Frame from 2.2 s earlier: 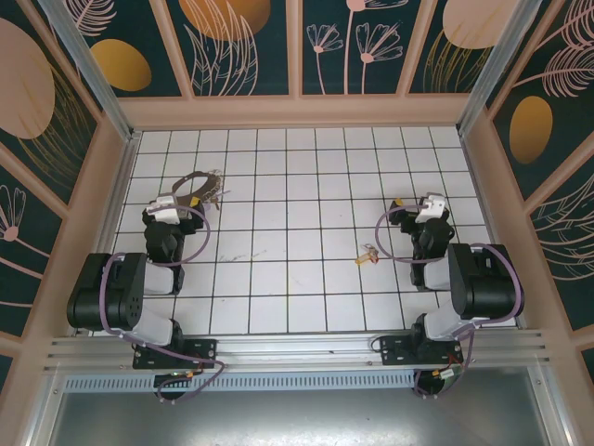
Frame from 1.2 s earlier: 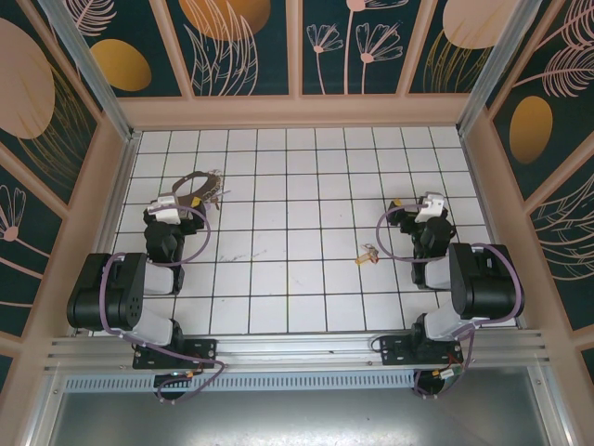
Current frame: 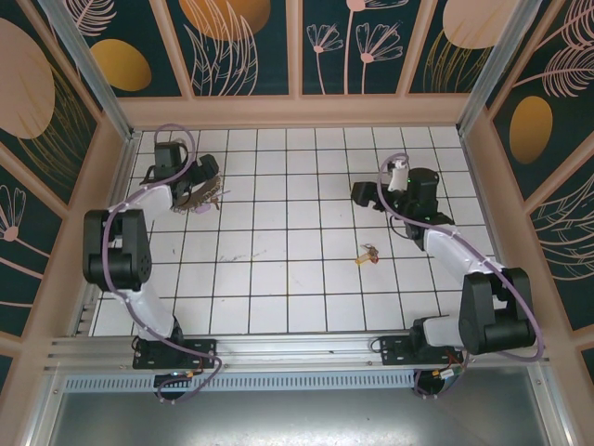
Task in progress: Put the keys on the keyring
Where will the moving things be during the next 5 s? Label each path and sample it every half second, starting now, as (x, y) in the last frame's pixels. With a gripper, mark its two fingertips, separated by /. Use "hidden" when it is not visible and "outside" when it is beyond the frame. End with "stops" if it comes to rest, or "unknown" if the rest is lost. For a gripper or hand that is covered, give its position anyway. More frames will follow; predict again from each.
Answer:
large metal keyring plate with purple tags: (196, 190) (198, 194) (222, 207) (258, 220) (265, 221) (265, 221) (268, 219) (273, 214) (282, 206) (295, 193) (299, 187)
robot's left gripper: (185, 175)/(210, 164) (194, 191)/(217, 177) (217, 205)/(238, 189) (270, 221)/(289, 205) (242, 204)/(263, 187) (238, 220)/(257, 206) (247, 221)/(265, 210) (253, 219)/(270, 209) (252, 221)/(270, 210) (248, 203)/(267, 190) (270, 184)/(279, 175)
robot's right gripper: (354, 186)/(376, 188) (339, 193)/(360, 195) (335, 192)/(356, 194) (326, 199)/(341, 202) (298, 201)/(310, 204) (283, 207)/(294, 210) (282, 204)/(293, 209) (281, 203)/(289, 207) (290, 203)/(291, 204) (311, 190)/(312, 190) (314, 177)/(315, 178)

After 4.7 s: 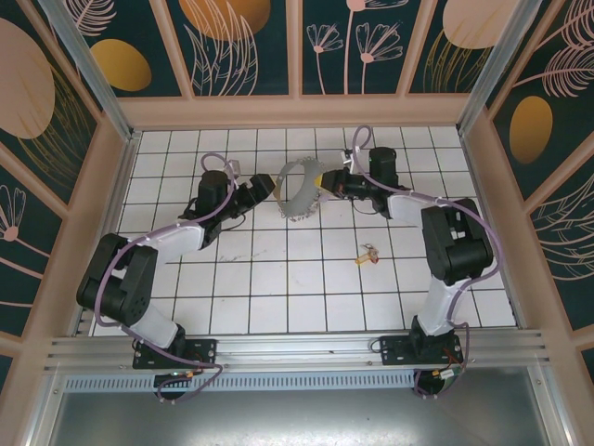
large metal keyring plate with purple tags: (300, 189) (299, 186) (301, 180) (303, 166) (304, 165) (306, 169) stops
robot's left gripper: (258, 193)/(273, 182) (274, 177)/(279, 171) (279, 168)/(280, 167) (284, 159)/(284, 159) (288, 148)/(288, 148) stops
robot's right gripper: (316, 182)/(316, 182) (314, 178)/(314, 178) (317, 173)/(317, 174) (326, 166)/(330, 167) (365, 169)/(379, 165) (333, 202)/(340, 194) (315, 206)/(319, 201) (316, 197)/(318, 194) (314, 197)/(316, 194) (314, 194)/(320, 189) (321, 200)/(324, 197)

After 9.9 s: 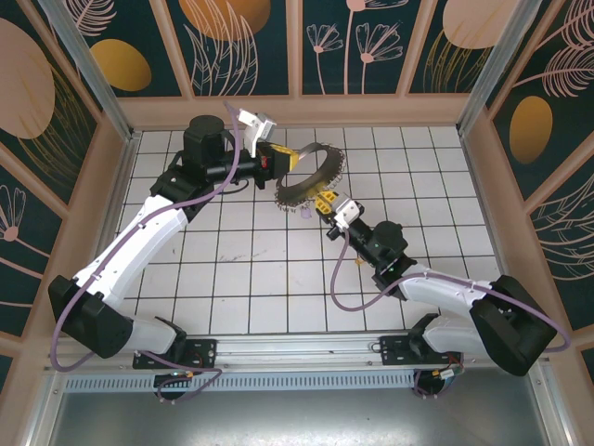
large metal keyring plate with purple tags: (310, 177) (310, 176) (310, 176) (309, 185) (308, 194) (310, 207) (306, 231) (298, 241) (301, 237) (302, 232) (301, 231)
robot's left gripper: (297, 156)/(297, 156) (297, 156)/(297, 156) (294, 152)/(294, 152) (291, 158)/(291, 158) (284, 184)/(290, 182) (278, 198)/(289, 194) (278, 196)/(285, 194) (285, 200)/(290, 200) (289, 201)/(294, 206) (299, 213)/(301, 222) (308, 219)/(308, 228)
robot's right gripper: (317, 196)/(321, 193) (317, 196)/(320, 193) (320, 193)/(320, 193) (328, 195)/(328, 195) (327, 197)/(327, 197) (325, 206)/(325, 206) (319, 226)/(319, 226) (312, 243)/(312, 243) (313, 233)/(313, 233) (314, 225)/(314, 225) (313, 226)/(313, 225)

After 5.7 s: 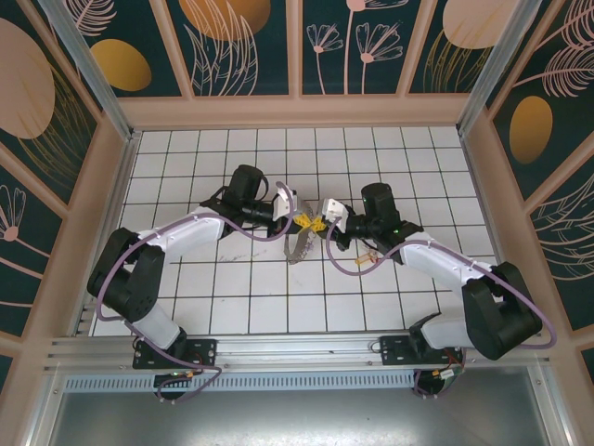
large metal keyring plate with purple tags: (301, 231) (311, 233) (314, 226) (311, 224) (308, 225) (306, 225) (312, 224) (311, 228) (308, 232) (304, 237) (306, 243)
robot's left gripper: (309, 224)/(309, 225) (309, 224)/(309, 224) (311, 213)/(311, 213) (311, 211)/(311, 211) (311, 208)/(311, 208) (311, 209)/(311, 210) (310, 210)/(310, 210) (305, 223)/(305, 223) (304, 226)/(304, 226) stops
robot's right gripper: (312, 226)/(312, 226) (318, 237)/(321, 229) (326, 225)/(329, 219) (325, 208)/(327, 204) (320, 221)/(322, 217) (328, 215)/(330, 211) (354, 189)/(358, 187) (361, 221)/(366, 221) (365, 239)/(374, 240) (370, 243)/(372, 243) (376, 231)/(376, 231)

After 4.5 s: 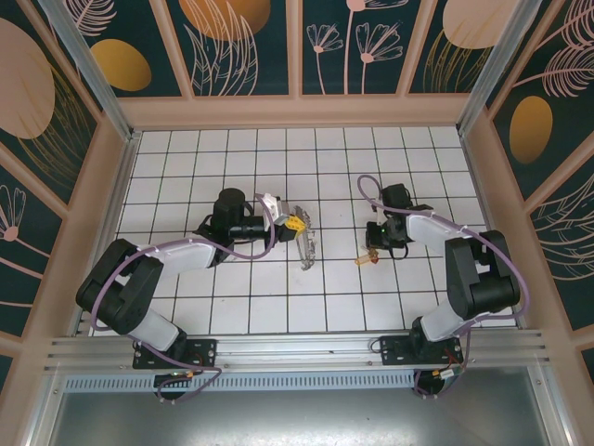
key with red tag: (372, 254) (375, 244) (375, 243) (376, 244) (377, 242) (353, 229) (336, 224) (324, 225) (319, 227) (317, 229) (315, 230)
robot's right gripper: (370, 243)/(372, 243) (376, 231)/(376, 231) (374, 231)/(378, 232) (377, 233)/(379, 233) (378, 229)/(378, 229) (359, 215)/(359, 215) (334, 223)/(334, 223) (322, 220)/(322, 220) (314, 227)/(314, 227) stops

